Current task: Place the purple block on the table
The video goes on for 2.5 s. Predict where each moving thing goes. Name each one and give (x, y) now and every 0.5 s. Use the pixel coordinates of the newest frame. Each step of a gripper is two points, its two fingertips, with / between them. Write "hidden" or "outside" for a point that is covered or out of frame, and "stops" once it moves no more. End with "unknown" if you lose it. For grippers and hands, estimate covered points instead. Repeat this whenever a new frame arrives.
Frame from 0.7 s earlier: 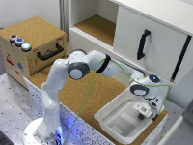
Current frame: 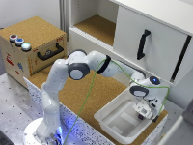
purple block: (141, 117) (141, 117) (141, 117) (139, 111) hidden hidden
gripper: (150, 115)/(140, 108) (149, 115)/(141, 110) (147, 116)/(143, 114) (146, 110)/(142, 107) (137, 99)/(133, 96) (121, 89)/(118, 86)

